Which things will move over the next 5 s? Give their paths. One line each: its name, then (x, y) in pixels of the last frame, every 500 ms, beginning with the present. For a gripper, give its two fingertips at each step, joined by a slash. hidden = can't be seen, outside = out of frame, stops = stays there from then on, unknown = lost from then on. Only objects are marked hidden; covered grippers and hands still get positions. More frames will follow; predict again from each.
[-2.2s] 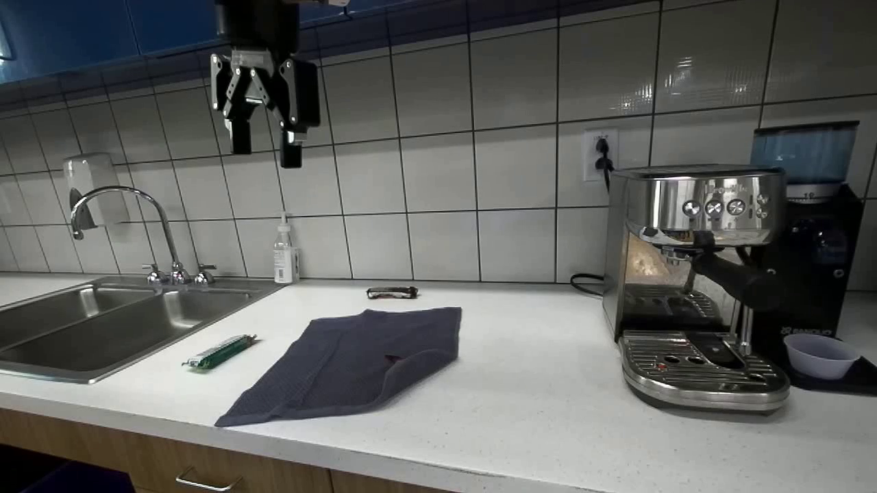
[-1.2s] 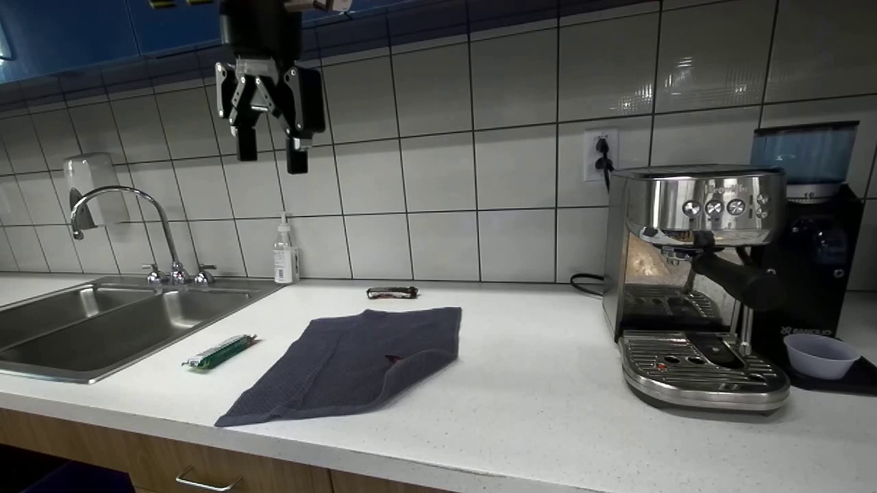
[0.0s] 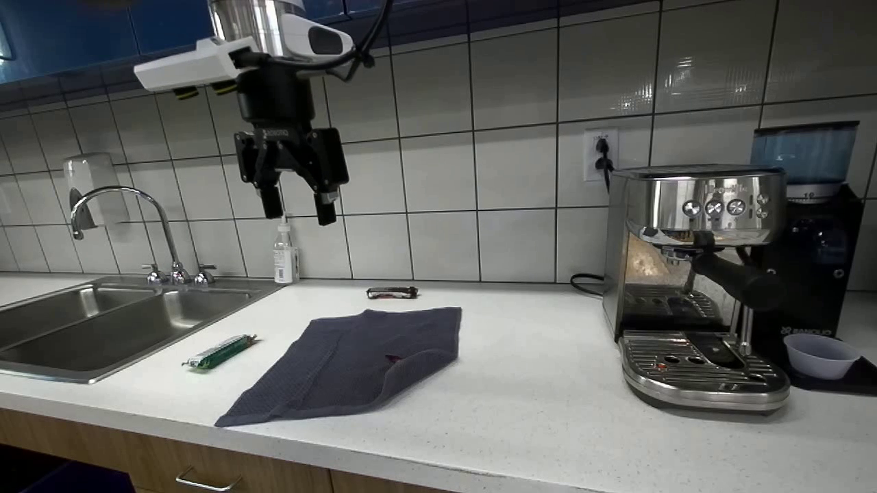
gripper: (329, 222)/(277, 218) (341, 246)/(289, 244) (357, 266)/(306, 265) (372, 287)/(321, 288) (383, 312)/(333, 315) (393, 338)/(344, 342) (403, 352)/(355, 359) (408, 361)/(363, 367) (413, 366)/(370, 372) (419, 370)/(377, 377) (422, 373)/(381, 379)

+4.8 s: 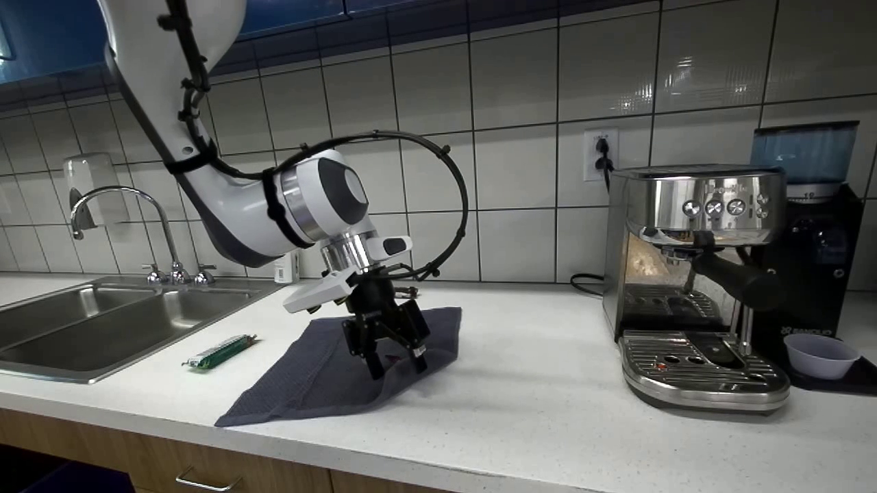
gripper: (420, 372)/(379, 379) (426, 374)/(385, 380) (431, 373)/(390, 380) (435, 372)/(394, 379) (435, 372)/(394, 379) (435, 373)/(394, 380) (435, 374)/(394, 381) (430, 377)/(391, 381) (429, 379)/(391, 381) (432, 380)/(397, 382) (423, 386)/(410, 387)

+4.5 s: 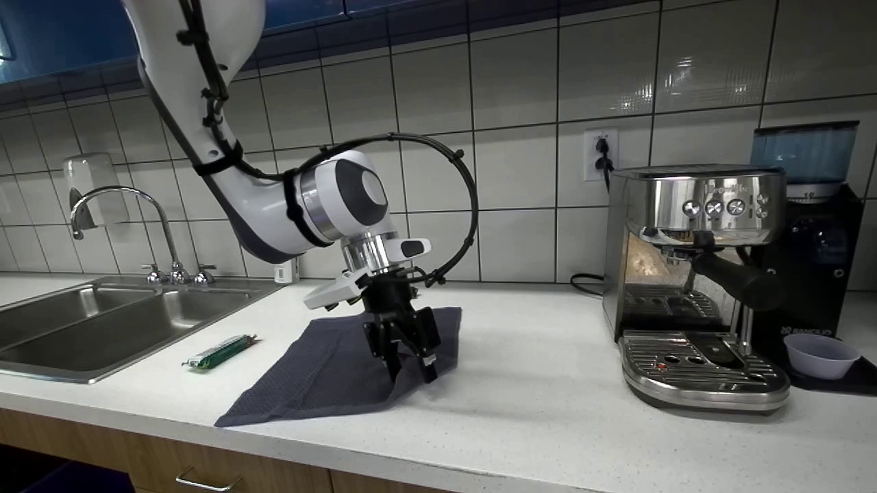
dark blue towel: (349, 363) (350, 363) (350, 364) (350, 364) (348, 364) (346, 363) (343, 362) (341, 360) (339, 357) stops
gripper: (431, 381)/(398, 382) (422, 387)/(411, 387) (418, 387)/(417, 387) (420, 378)/(418, 378) (408, 362)/(407, 362) (384, 351)/(383, 351) (369, 343)/(368, 343) (366, 330)/(365, 330) (355, 320)/(354, 319) (343, 312)/(342, 312) (339, 307)/(338, 307)

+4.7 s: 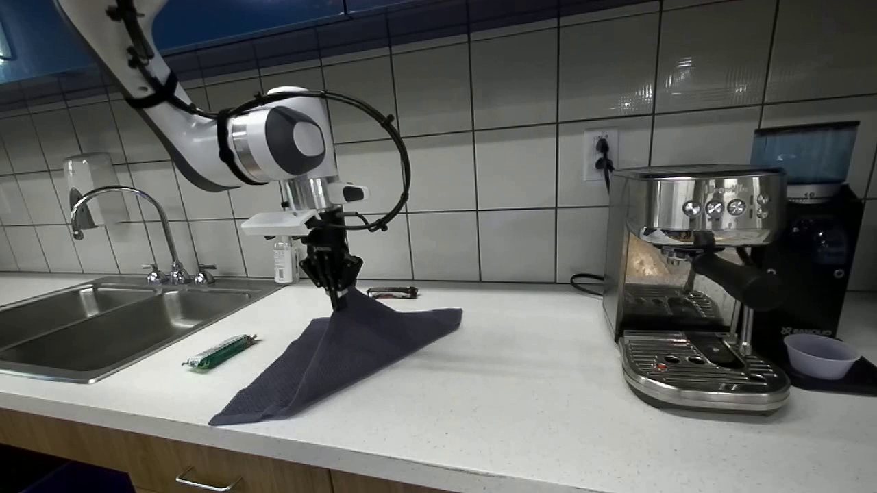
gripper: (341, 310)/(340, 309) (336, 304)/(335, 304) (327, 300)/(326, 300) (317, 301)/(316, 301) (308, 300)/(307, 300) (307, 300)/(306, 300) (309, 299)/(308, 299) (310, 300)/(308, 300) (310, 304)/(309, 304) (320, 303)/(299, 302) (331, 299)/(293, 298)

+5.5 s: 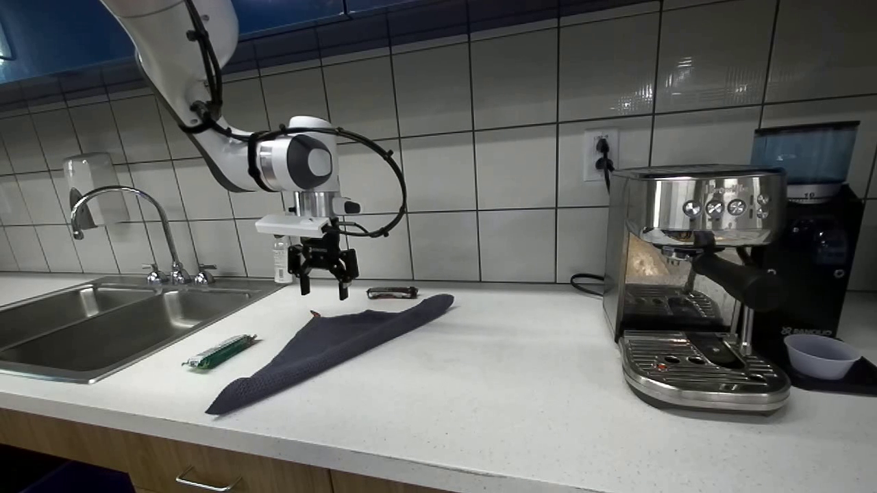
gripper: (343, 299)/(307, 296) (359, 298)/(323, 293) (376, 299)/(342, 292) (380, 301)/(346, 293) (379, 302)/(346, 294) (386, 299)/(354, 290) (405, 299)/(374, 290) (419, 299)/(388, 290) (431, 300)/(401, 291) (442, 301)/(413, 293) (452, 303)/(423, 295)

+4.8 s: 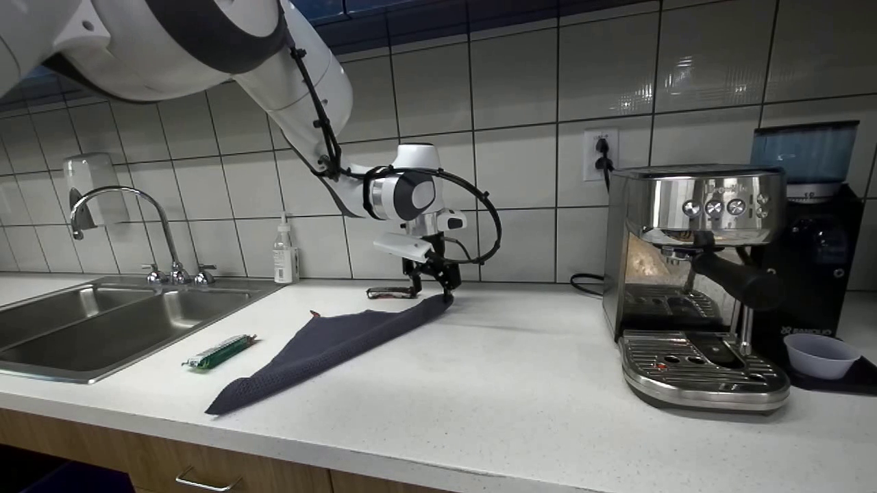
gripper: (449, 303)/(419, 295) (456, 304)/(426, 296) (457, 306)/(429, 299) (449, 308)/(438, 305) (444, 307)/(443, 306) (441, 299)/(440, 299) (439, 297)/(438, 296) (427, 300)/(426, 300) (414, 302)/(413, 302) (399, 303)/(398, 303) (386, 305)/(384, 304)

